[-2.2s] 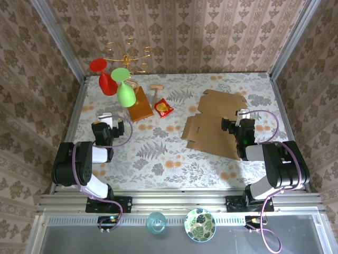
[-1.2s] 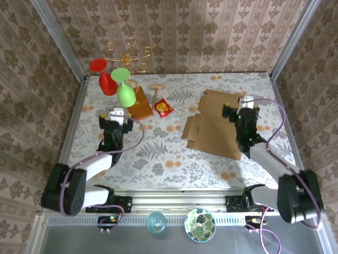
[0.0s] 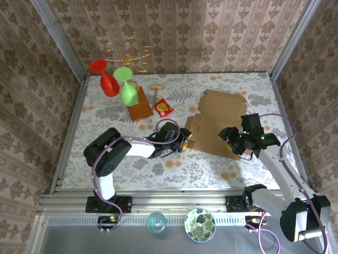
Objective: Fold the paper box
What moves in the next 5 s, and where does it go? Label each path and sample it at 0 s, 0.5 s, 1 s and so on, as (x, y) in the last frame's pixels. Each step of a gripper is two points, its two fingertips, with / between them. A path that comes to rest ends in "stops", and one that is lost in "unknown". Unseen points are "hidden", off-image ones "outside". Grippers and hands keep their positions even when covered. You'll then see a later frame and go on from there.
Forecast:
brown cardboard box: (217, 125) (218, 123) (220, 120) (220, 117) (221, 113) (221, 107) (222, 109) (216, 112) (215, 93) (215, 93) (210, 112)
robot's left gripper: (186, 142)/(191, 134) (188, 139)/(191, 132) (191, 133)/(191, 133) (195, 125)/(195, 125) (196, 124)/(196, 124) (190, 128)/(193, 121) (156, 113)/(161, 105) (152, 110)/(157, 104) (163, 95)/(169, 90) (157, 99)/(162, 94) (153, 95)/(158, 90)
robot's right gripper: (220, 136)/(227, 145) (219, 140)/(224, 149) (222, 147)/(224, 159) (224, 140)/(223, 150) (221, 136)/(221, 142) (221, 126)/(221, 126) (230, 97)/(230, 97) (215, 92)/(215, 92) (213, 82)/(213, 82) (232, 68)/(231, 69) (208, 87)/(208, 88)

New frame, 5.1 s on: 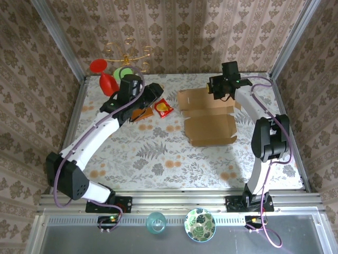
brown cardboard box: (209, 116) (209, 119) (209, 122) (210, 122) (211, 124) (211, 124) (211, 124) (214, 125) (217, 125) stops
robot's left gripper: (156, 96)/(161, 90) (177, 91)/(183, 86) (184, 94)/(190, 88) (184, 98)/(190, 93) (185, 99)/(191, 95) (189, 101)/(195, 97) (194, 101)/(199, 98) (180, 110)/(185, 107) (177, 121)/(180, 119) (175, 117)/(178, 117) (176, 120)/(181, 121)
robot's right gripper: (208, 88)/(208, 88) (210, 92)/(210, 92) (210, 93)/(210, 94) (211, 93)/(211, 94) (213, 98)/(213, 98) (213, 97)/(213, 97) (213, 96)/(213, 97) (218, 97)/(218, 97) (219, 98)/(219, 98) (214, 97)/(214, 97) (210, 100)/(210, 100)

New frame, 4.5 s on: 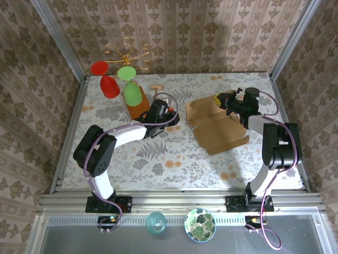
robot's left gripper: (175, 117)/(178, 116) (176, 120)/(181, 121) (183, 117)/(187, 119) (187, 120)/(190, 122) (188, 118)/(193, 121) (190, 117)/(195, 119) (191, 115)/(195, 116) (191, 112)/(196, 113) (193, 111)/(193, 111) (190, 112)/(193, 112) (190, 112)/(191, 112)

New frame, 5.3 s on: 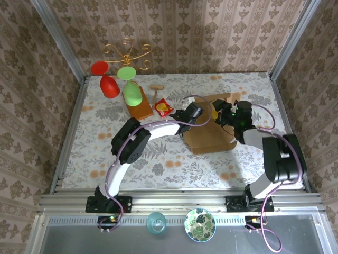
brown cardboard box: (209, 124) (202, 125) (201, 125) (200, 125) (200, 125) (200, 126) (200, 126) (197, 125) (193, 122) (194, 123) (193, 126)
robot's left gripper: (185, 111)/(186, 112) (177, 112)/(178, 112) (177, 112)/(178, 112) (176, 113)/(176, 113) (175, 113)/(176, 113) (176, 112)/(177, 112) (176, 112)/(177, 112) (174, 112)/(175, 112) (169, 107)/(170, 107) (170, 107)/(171, 107) (174, 109)/(174, 109)
robot's right gripper: (212, 103)/(212, 110) (225, 91)/(227, 100) (216, 95)/(219, 104) (228, 108)/(230, 116) (220, 116)/(222, 122) (217, 113)/(219, 118) (211, 113)/(213, 117) (210, 112)/(212, 116) (240, 98)/(243, 102) (220, 101)/(223, 102) (217, 105)/(220, 106)

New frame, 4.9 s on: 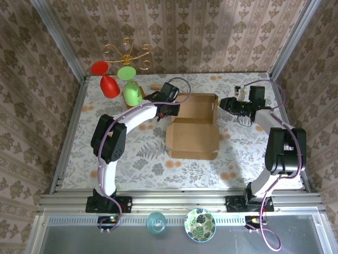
robot's left gripper: (174, 109)/(174, 109) (173, 109)/(174, 110) (174, 111)/(174, 111) (174, 111)/(175, 111) (175, 112)/(175, 112) (176, 113)/(177, 113) (177, 114)/(178, 114) (176, 113)/(178, 114) (176, 113)/(176, 113) (173, 113)/(180, 115) (173, 112)/(177, 113)
robot's right gripper: (218, 103)/(220, 105) (214, 109)/(217, 110) (213, 109)/(216, 109) (212, 112)/(216, 113) (210, 113)/(215, 113) (214, 113)/(215, 113) stops

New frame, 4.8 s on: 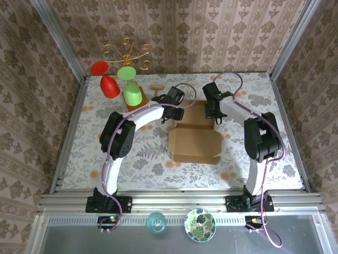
brown cardboard box: (194, 131) (194, 132) (194, 132) (194, 132) (194, 132) (193, 131) (193, 130) (194, 127) (197, 122) stops
robot's left gripper: (172, 113)/(179, 115) (175, 114)/(175, 114) (175, 112)/(176, 112) (172, 109)/(182, 111) (172, 108)/(180, 110) (176, 110)/(176, 110) (174, 109)/(178, 111) (175, 102)/(184, 103) (163, 133)/(173, 128) (172, 135)/(180, 129) (168, 140)/(177, 131)
robot's right gripper: (215, 114)/(216, 114) (214, 114)/(215, 114) (214, 115)/(215, 115) (214, 114)/(215, 114) (214, 114)/(215, 114) (214, 115)/(215, 115) (214, 115)/(215, 115) (216, 115)/(217, 115) (223, 119)/(224, 119) (223, 121)/(224, 121) (223, 123)/(224, 123)

